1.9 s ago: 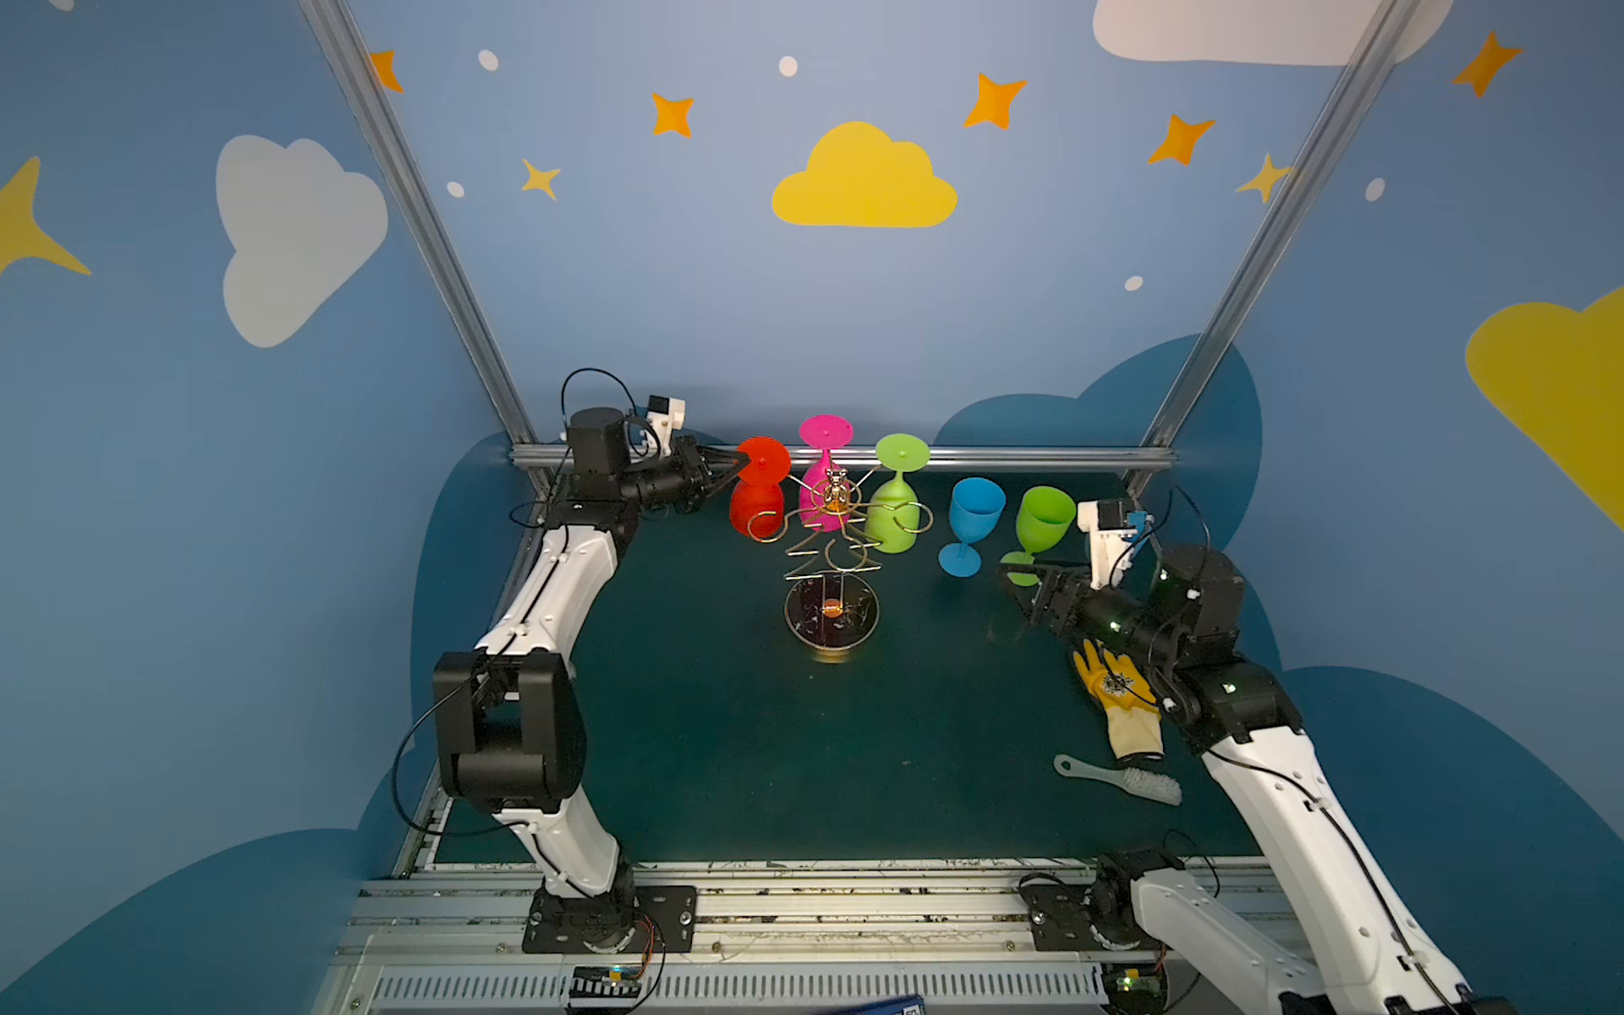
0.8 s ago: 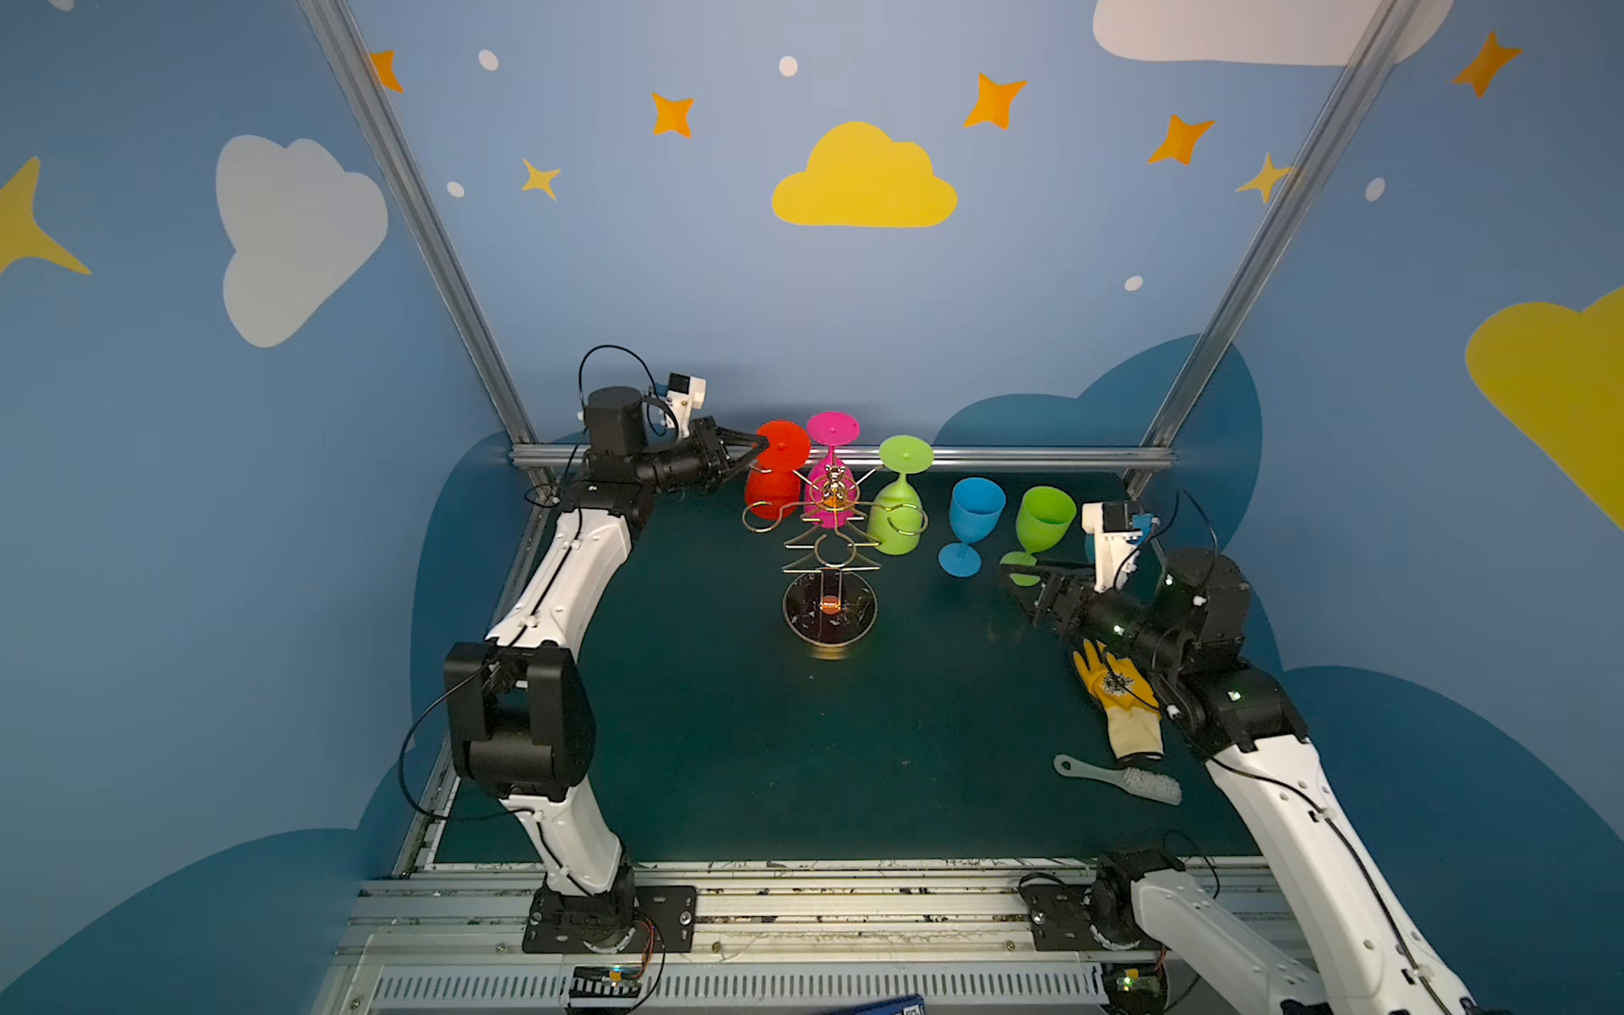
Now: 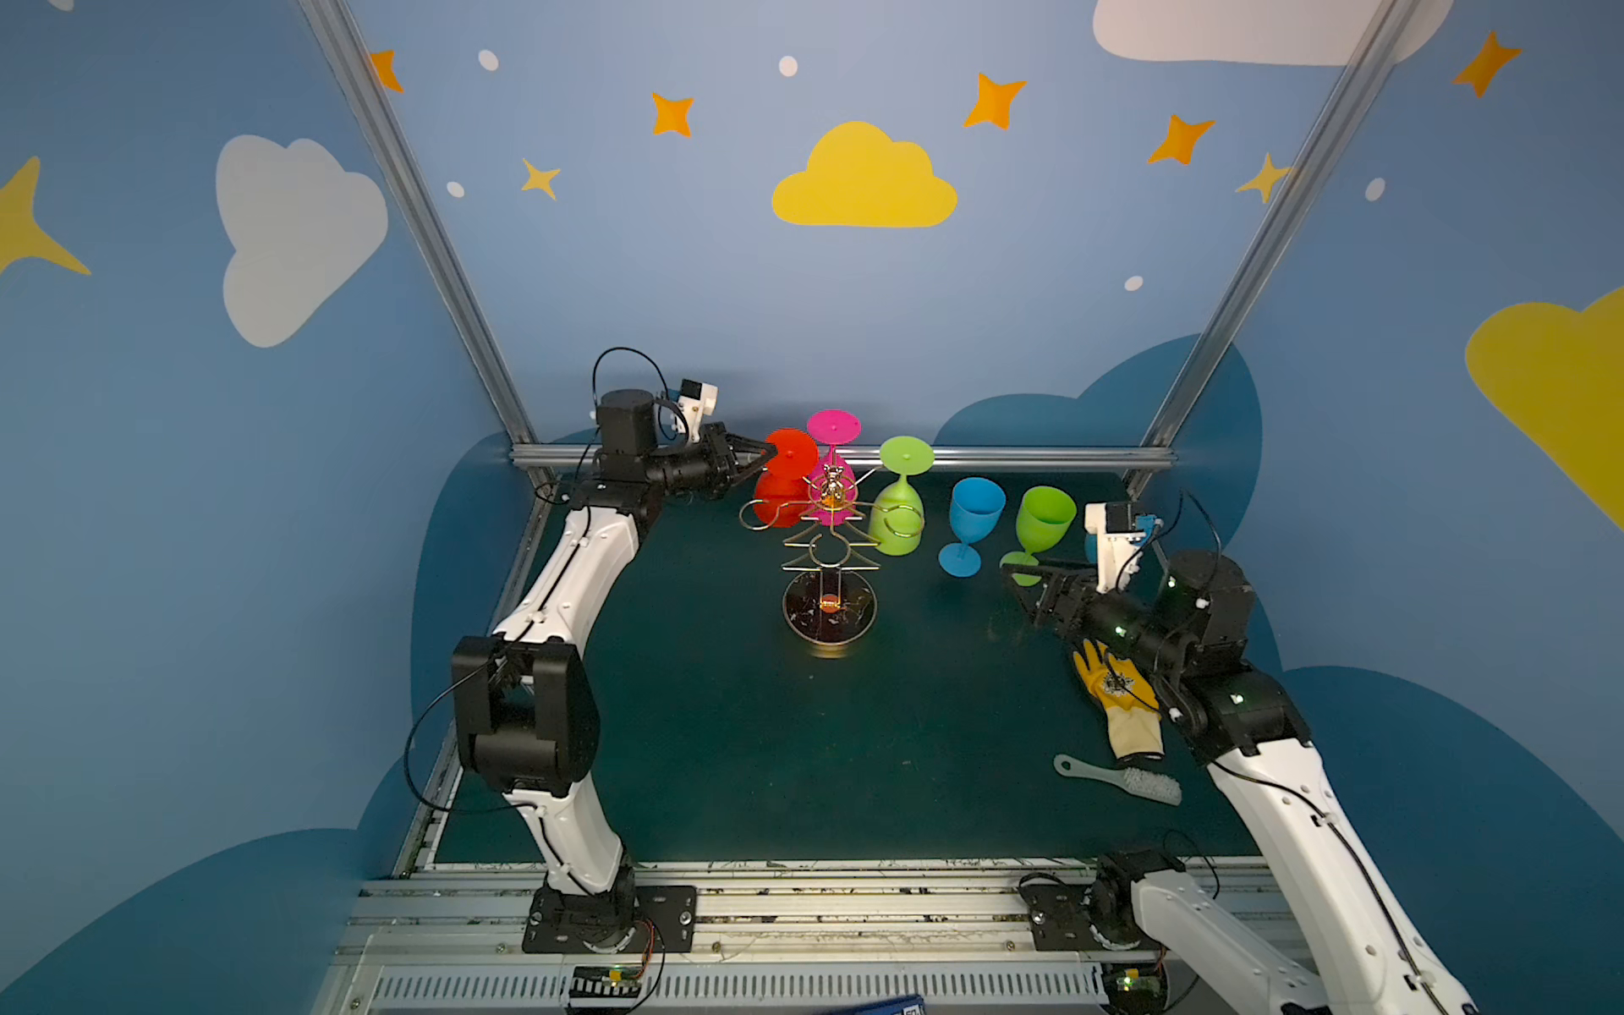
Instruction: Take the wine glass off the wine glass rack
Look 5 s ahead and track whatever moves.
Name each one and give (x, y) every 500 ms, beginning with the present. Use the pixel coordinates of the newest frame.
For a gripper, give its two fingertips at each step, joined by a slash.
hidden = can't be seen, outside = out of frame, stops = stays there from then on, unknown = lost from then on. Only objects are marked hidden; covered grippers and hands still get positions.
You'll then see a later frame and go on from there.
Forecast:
red wine glass: (784, 482) (787, 469) (765, 461) (741, 449) (701, 420) (725, 424) (791, 449) (828, 476) (845, 487) (851, 483) (886, 489)
left gripper: (776, 447)/(774, 452) (779, 436)/(776, 442) (758, 427)/(755, 432) (731, 414)/(728, 419) (680, 388)/(678, 395) (694, 392)/(692, 400) (752, 416)/(750, 424) (791, 442)/(788, 449) (809, 453)/(806, 461) (814, 450)/(811, 457) (816, 439)/(814, 447)
right gripper: (1007, 566)/(1005, 594) (1010, 566)/(1007, 594) (1010, 566)/(1007, 594) (1010, 565)/(1007, 593) (1008, 560)/(1007, 590) (974, 551)/(963, 579) (919, 540)/(890, 562) (895, 516)/(858, 538) (876, 505)/(838, 529) (869, 503)/(828, 527) (899, 512)/(861, 534)

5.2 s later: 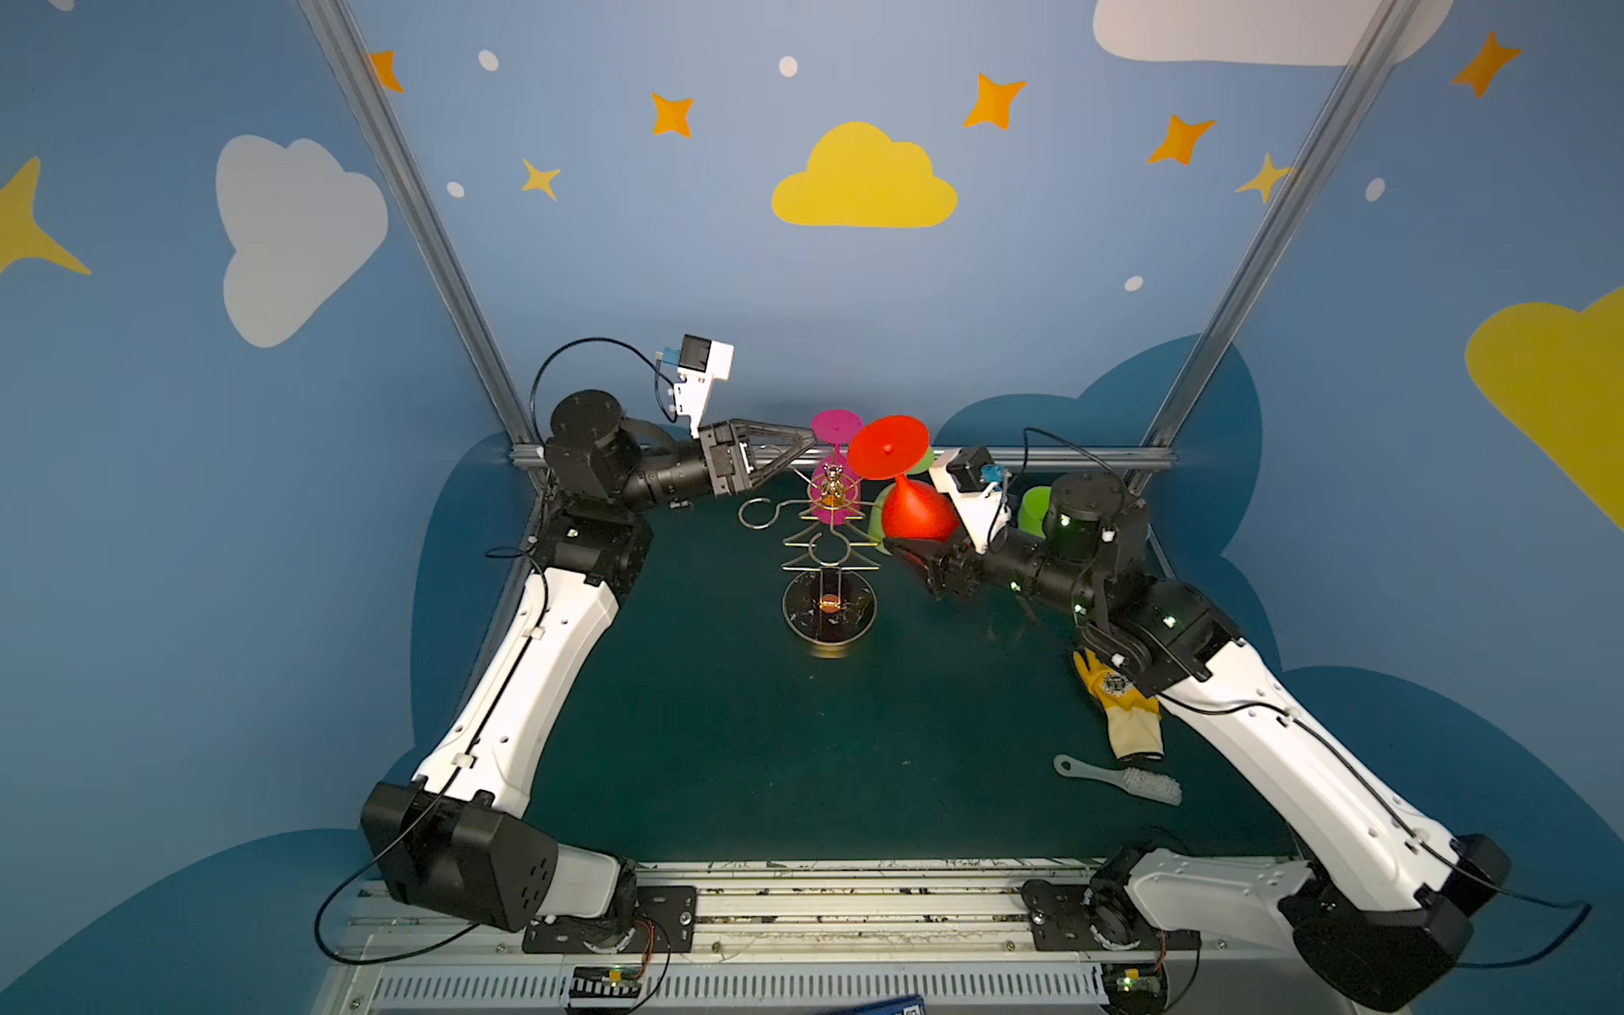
red wine glass: (908, 495) (924, 540) (893, 557) (876, 567) (870, 571) (870, 568) (873, 550) (861, 534) (863, 537) (893, 537) (1033, 559)
left gripper: (817, 434)/(815, 442) (827, 490)/(845, 525) (824, 497)/(845, 527) (826, 500)/(846, 529) (832, 499)/(846, 526) (832, 495)/(837, 505) (807, 489)/(812, 497) (790, 483)/(795, 490) (794, 484)/(800, 492) (783, 479)/(790, 489) (727, 475)/(732, 488)
right gripper: (919, 518)/(883, 540) (936, 563)/(903, 581) (907, 576)/(876, 599) (893, 582)/(862, 610) (888, 583)/(857, 613) (886, 581)/(853, 606) (932, 558)/(901, 589) (961, 540)/(934, 578) (926, 528)/(907, 553) (952, 536)/(942, 549) (1093, 580)/(1083, 593)

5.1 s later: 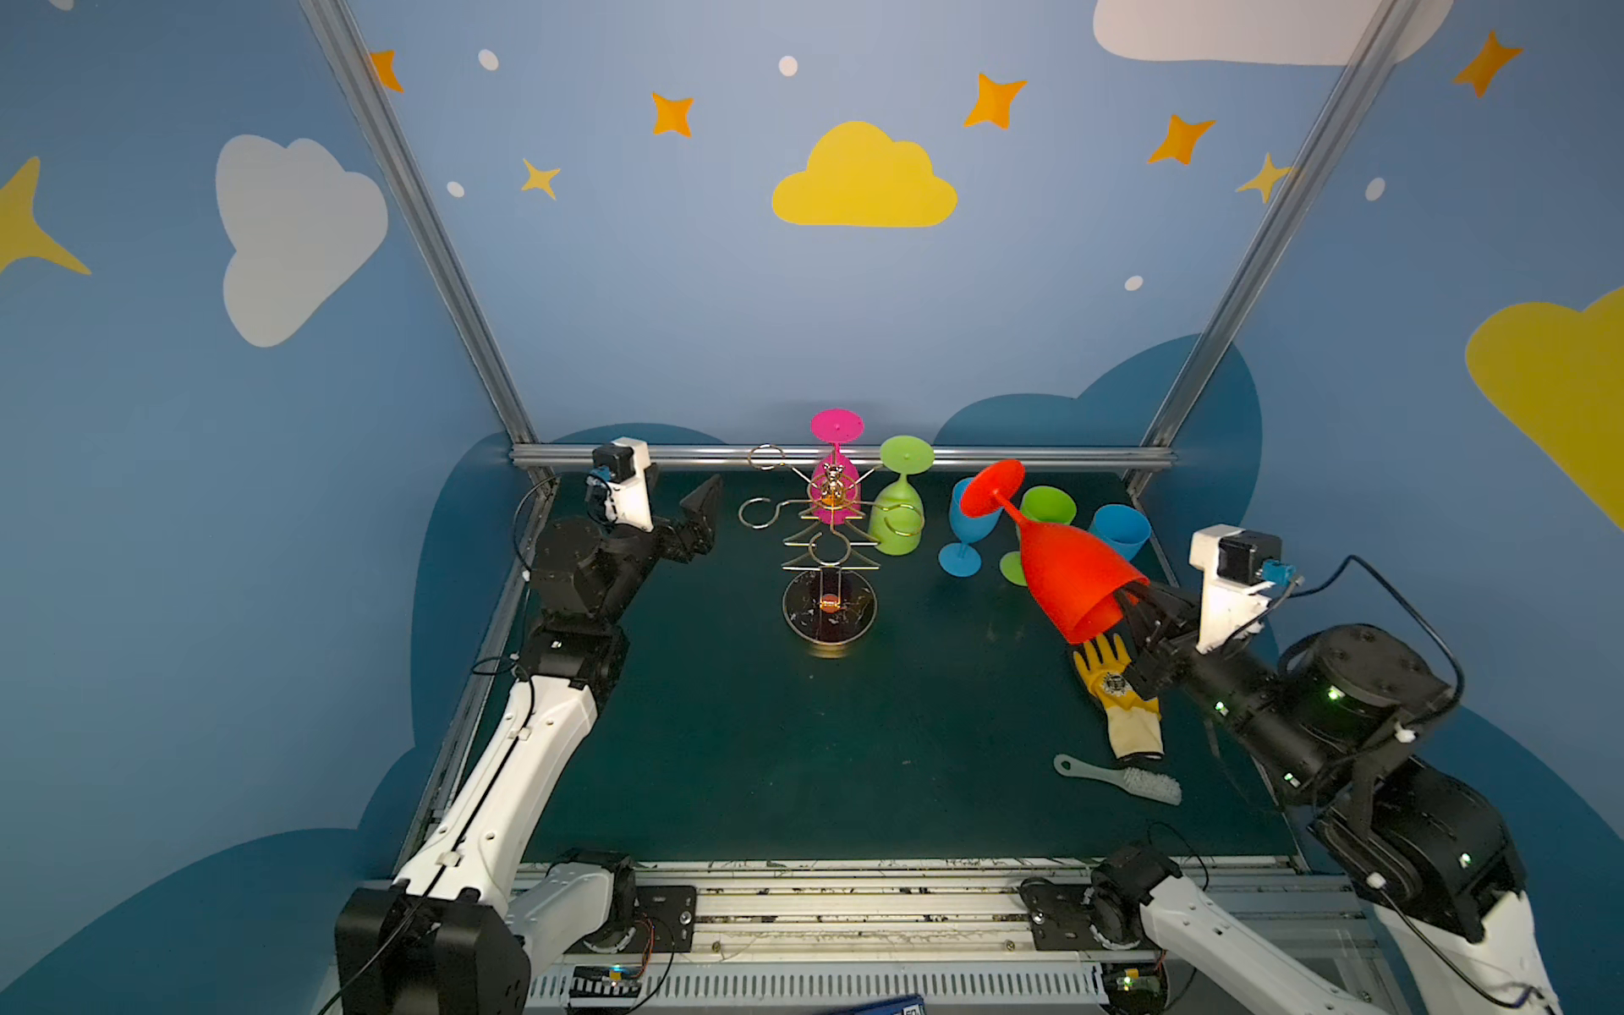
red wine glass: (1061, 563) (1041, 612) (992, 614) (976, 596) (968, 586) stops
left gripper: (716, 475)/(721, 487) (691, 477)/(696, 489) (680, 477)/(685, 487) stops
right gripper: (1122, 589)/(1111, 601) (1088, 617)/(1081, 628) (1023, 596)/(1018, 606) (997, 567)/(994, 577) (986, 553)/(984, 566) (991, 546)/(989, 560) (987, 514)/(983, 528) (974, 467)/(967, 482) (935, 446)/(930, 455) (918, 441)/(916, 448) (915, 435)/(915, 443)

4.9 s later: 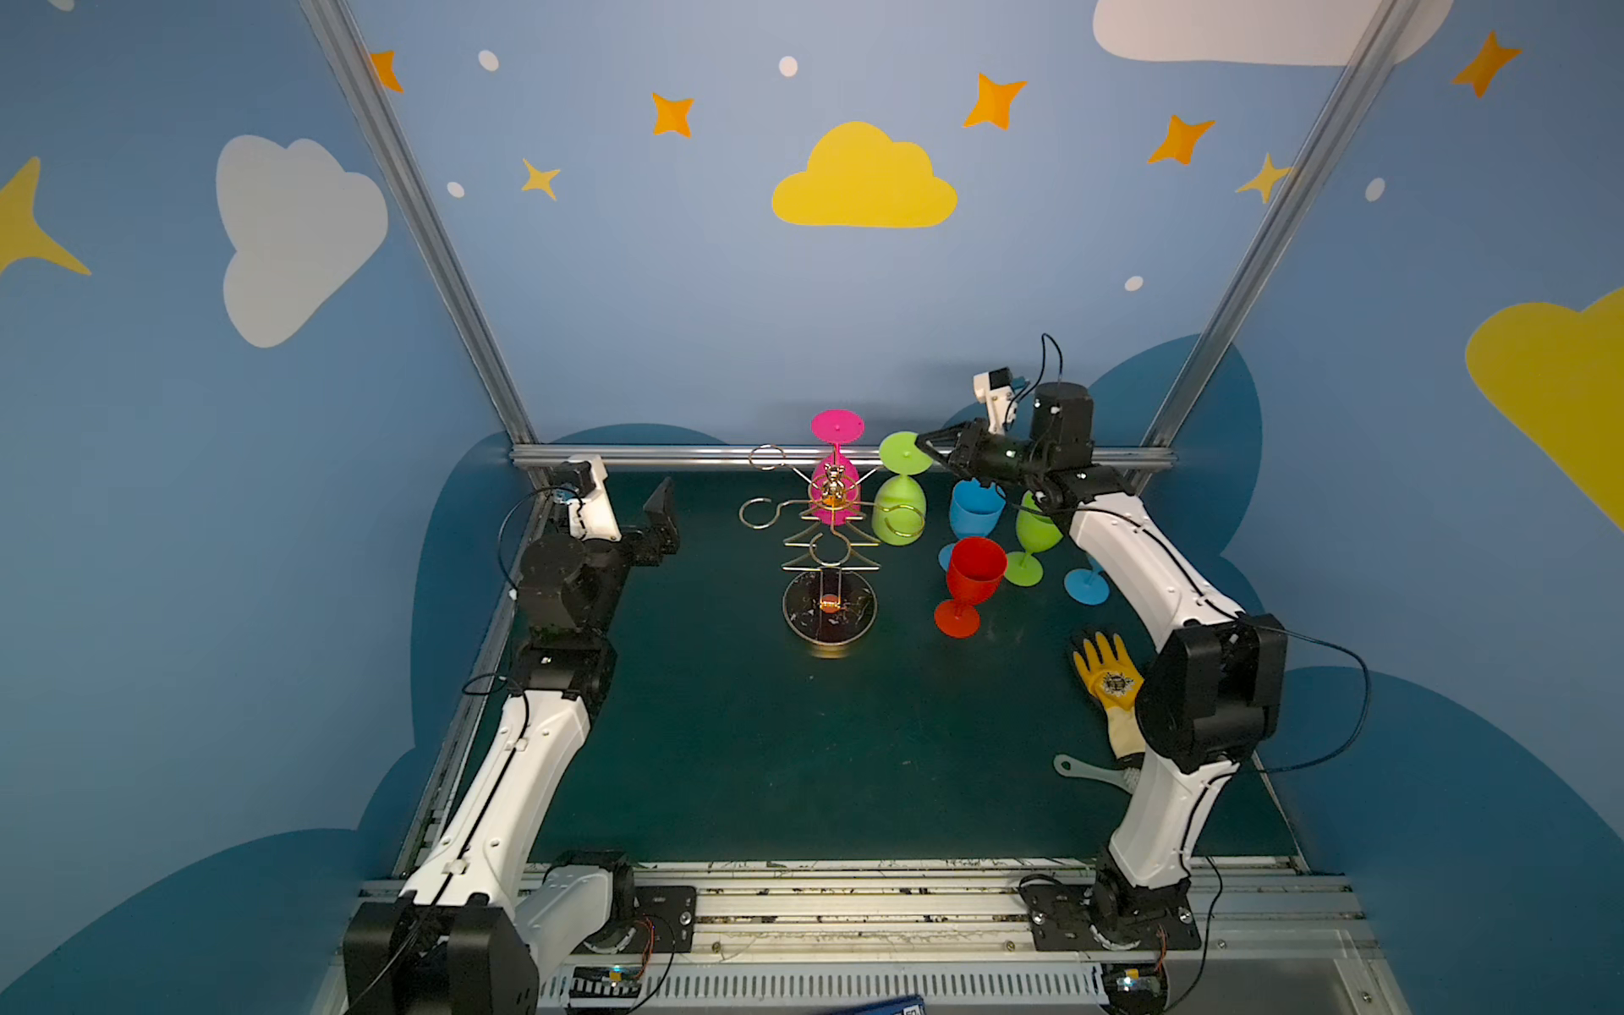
light green wine glass: (901, 492) (908, 477) (903, 476) (891, 482) (895, 493) (927, 488) (967, 480) (963, 476) (926, 487) (898, 495) (893, 495)
left gripper: (667, 477)/(672, 487) (667, 477)/(672, 487) (667, 477)/(672, 487) (667, 477)/(672, 487) (667, 477)/(672, 487) (668, 469)/(675, 478) (670, 459)/(678, 467) (736, 453)/(766, 463) (858, 480)/(868, 500) (883, 500)/(888, 507) (883, 492)/(883, 500)
right gripper: (916, 436)/(916, 444) (913, 431)/(913, 438) (910, 430)/(910, 437) (897, 436)/(897, 443) (902, 445)/(902, 452) (934, 442)/(934, 450) (972, 436)/(972, 444) (968, 445)/(968, 453) (931, 464)/(931, 472) (901, 472)/(901, 480) (893, 469)/(893, 480)

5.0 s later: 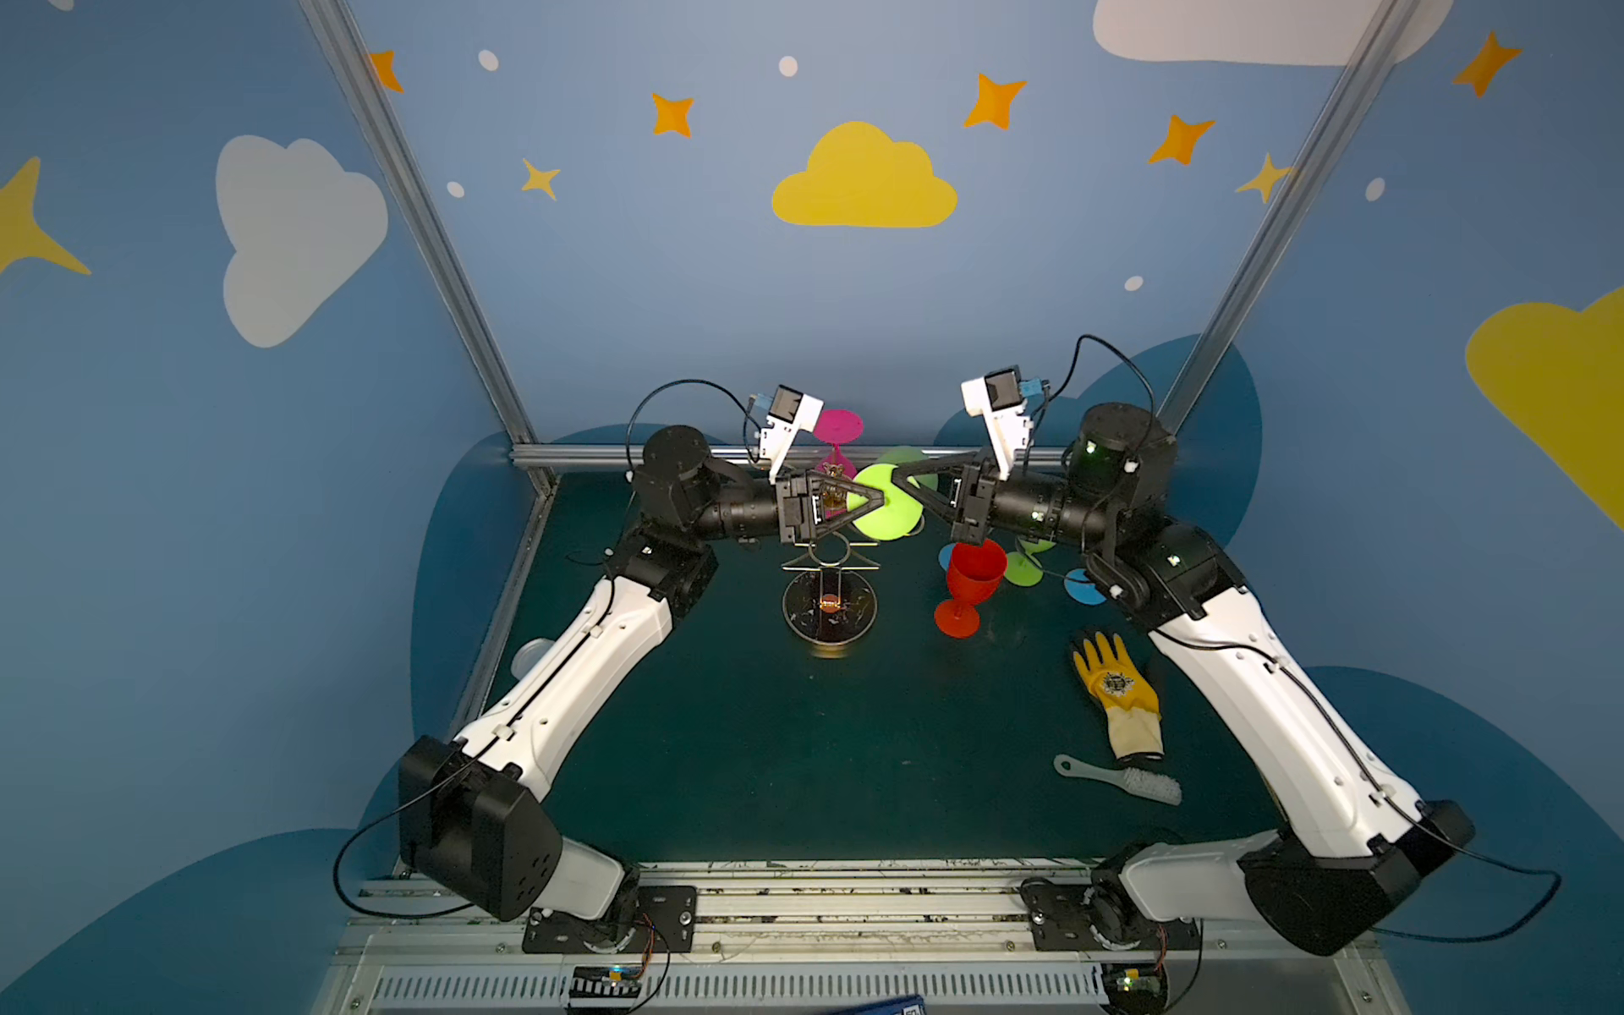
light green wine glass: (893, 495) (893, 484) (899, 481) (902, 486) (896, 480) (896, 480) (898, 482) (946, 505) (946, 536) (926, 563) (925, 561)
left gripper: (883, 492)/(883, 500) (879, 476)/(879, 484) (881, 466)/(881, 474) (882, 464)/(882, 471) (878, 462)/(878, 469) (878, 462)/(878, 469) (875, 459)/(878, 469) (855, 471)/(880, 502) (851, 485)/(879, 518) stops
right gripper: (893, 469)/(893, 480) (953, 468)/(922, 498) (977, 483)/(937, 525) (944, 512)/(903, 530) (922, 499)/(878, 518) (913, 497)/(868, 518) (913, 500)/(870, 518) (953, 525)/(916, 542) (954, 549)/(917, 569) (940, 566)/(901, 589) (943, 556)/(904, 579)

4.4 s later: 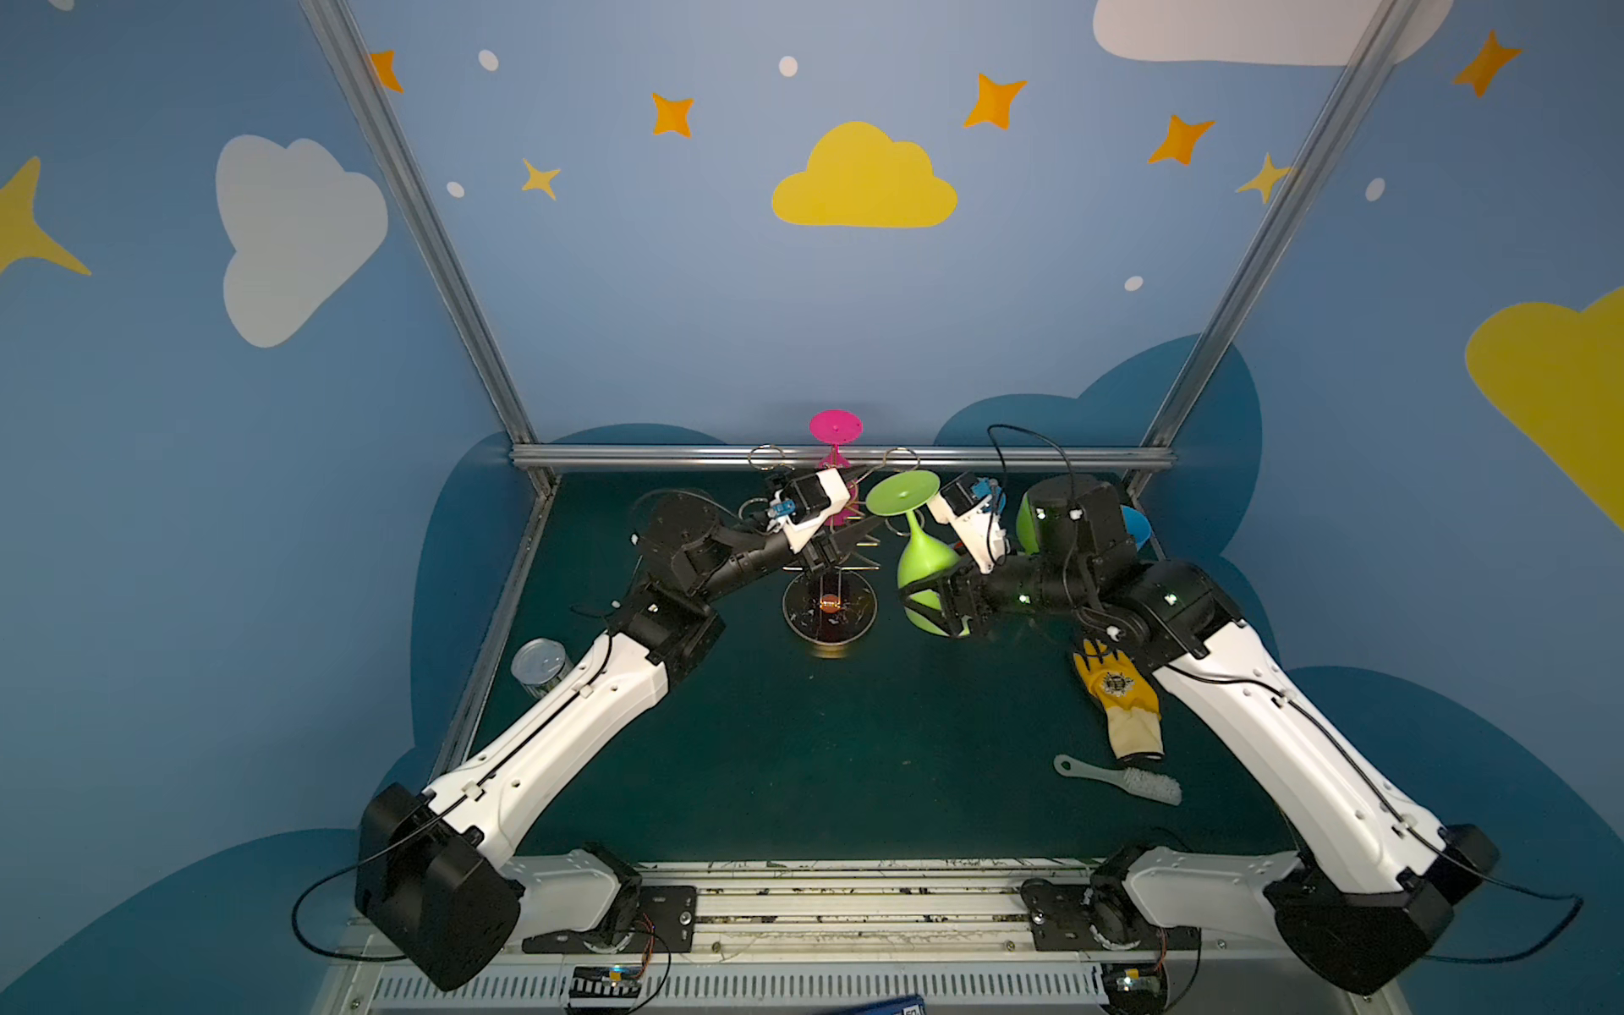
light green wine glass: (926, 563) (925, 561) (924, 559) (936, 516) (943, 509) (940, 508) (951, 507) (1023, 528) (1021, 568) (996, 611) (972, 655)
left gripper: (855, 497)/(878, 525) (854, 495)/(870, 514) (853, 493)/(862, 502) (849, 484)/(854, 490) (852, 480)/(857, 485) (851, 478)/(856, 485) (842, 483)/(861, 497) (767, 472)/(777, 486) (717, 476)/(725, 487) (678, 484)/(686, 494) (639, 492)/(647, 500)
right gripper: (939, 568)/(901, 591) (942, 558)/(903, 581) (946, 548)/(905, 570) (989, 531)/(948, 568) (1020, 518)/(990, 546) (1003, 513)/(989, 526) (1009, 511)/(1001, 521) (1088, 530)/(1080, 540) (1079, 562)/(1072, 572) (1044, 594)/(1038, 606) (1010, 627)/(1005, 639)

